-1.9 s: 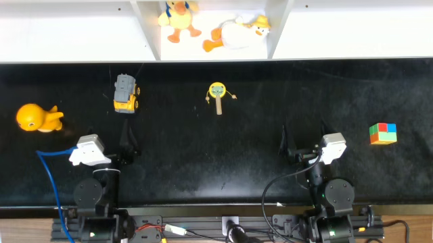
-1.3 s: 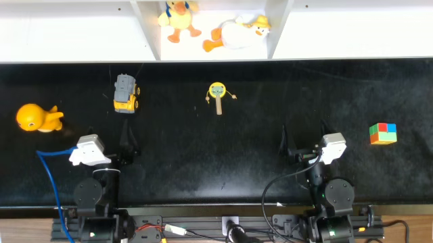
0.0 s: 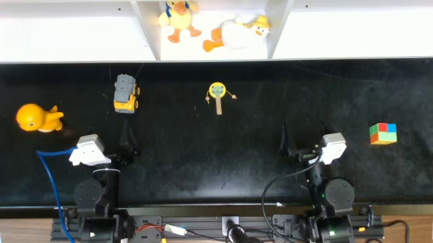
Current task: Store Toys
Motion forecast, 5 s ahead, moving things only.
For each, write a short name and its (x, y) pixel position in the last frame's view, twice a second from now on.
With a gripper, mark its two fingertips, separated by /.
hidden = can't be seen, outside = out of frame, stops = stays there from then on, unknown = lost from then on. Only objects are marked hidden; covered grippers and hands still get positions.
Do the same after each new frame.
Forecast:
orange Charmander toy: (39, 118) (39, 118) (39, 118) (39, 118) (39, 118) (39, 118) (39, 118) (39, 118) (40, 115) (27, 95) (29, 63)
left gripper: (91, 126)/(127, 119) (89, 126)/(125, 118) (49, 118)/(85, 110) (9, 110)/(45, 103) (4, 113)/(37, 106) (7, 119)/(37, 111) (15, 122)/(45, 115) (22, 122)/(49, 115) (28, 118)/(45, 112) (14, 98)/(31, 92) (16, 66)/(33, 60)

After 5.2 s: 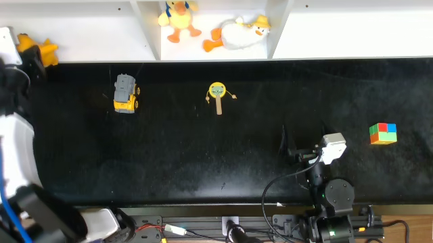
orange Charmander toy: (32, 49) (37, 38) (42, 27) (43, 24) stops
yellow and grey toy truck: (126, 94) (126, 94) (126, 94) (126, 94) (126, 94) (126, 94) (126, 94) (126, 94) (126, 94) (124, 89) (122, 82)
left gripper: (18, 52)/(36, 46) (24, 40)/(41, 35) (29, 29)/(47, 23) (26, 30)/(48, 24) (21, 34)/(49, 28) (27, 43)/(59, 37) (74, 74)/(109, 68) (106, 93)/(139, 90) (111, 94)/(138, 91) (112, 89)/(135, 86) (110, 81)/(133, 77)

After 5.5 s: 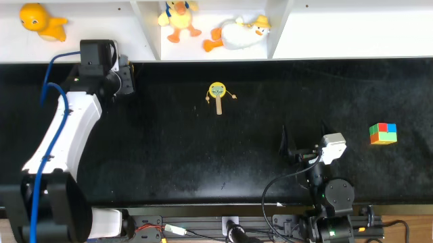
yellow and grey toy truck: (120, 75) (112, 54) (112, 35) (115, 32) stops
left gripper: (108, 72)/(131, 69) (99, 48)/(123, 44) (99, 24)/(124, 20) (96, 29)/(125, 25) (85, 64)/(120, 58) (73, 98)/(115, 92) (79, 137)/(123, 130) (78, 151)/(120, 145) (88, 138)/(128, 131) (99, 128)/(136, 124) (100, 124)/(138, 122)

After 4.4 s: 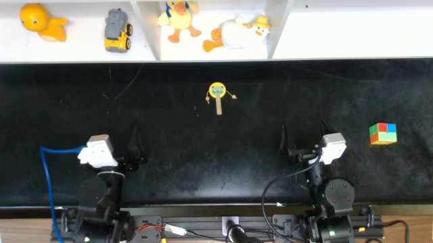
right gripper: (284, 124)/(321, 119) (284, 124)/(321, 119) (284, 124)/(321, 119) (284, 124)/(321, 119) (284, 124)/(321, 119) (284, 124)/(321, 120) (281, 127)/(318, 123) (269, 130)/(303, 125) (249, 115)/(284, 113) (201, 119)/(236, 117) (202, 101)/(232, 100)

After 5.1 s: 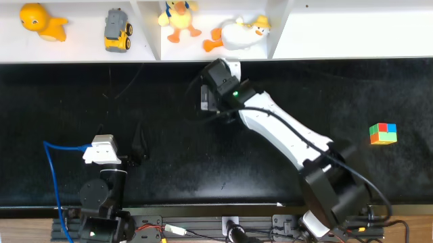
yellow rattle drum: hidden (219, 95) (219, 95) hidden hidden hidden hidden hidden hidden (306, 21) (300, 28)
right gripper: (204, 97)/(234, 96) (205, 101)/(231, 100) (211, 104)/(226, 103) (216, 106)/(222, 105) (230, 102)/(236, 101) (264, 92)/(270, 91) (288, 79)/(294, 78) (295, 60)/(301, 59) (302, 41)/(308, 40) (303, 31)/(314, 30) (297, 50)/(324, 50)

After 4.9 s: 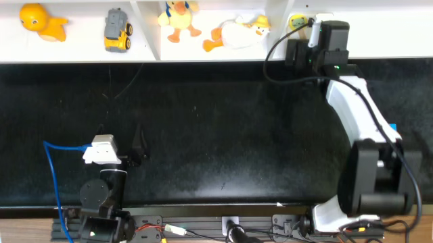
multicoloured puzzle cube: (383, 134) hidden (383, 134) (383, 134) (383, 134) (383, 134) (382, 135) (381, 138) (399, 104) (392, 79) (384, 54)
right gripper: (291, 39)/(317, 37) (321, 92)/(352, 99) (379, 118)/(407, 126) (379, 128)/(407, 134) (378, 129)/(405, 131) (375, 131)/(400, 131) (375, 133)/(395, 132) (373, 133)/(393, 134) (392, 93)/(411, 102) (383, 71)/(402, 75) (374, 49)/(394, 47)

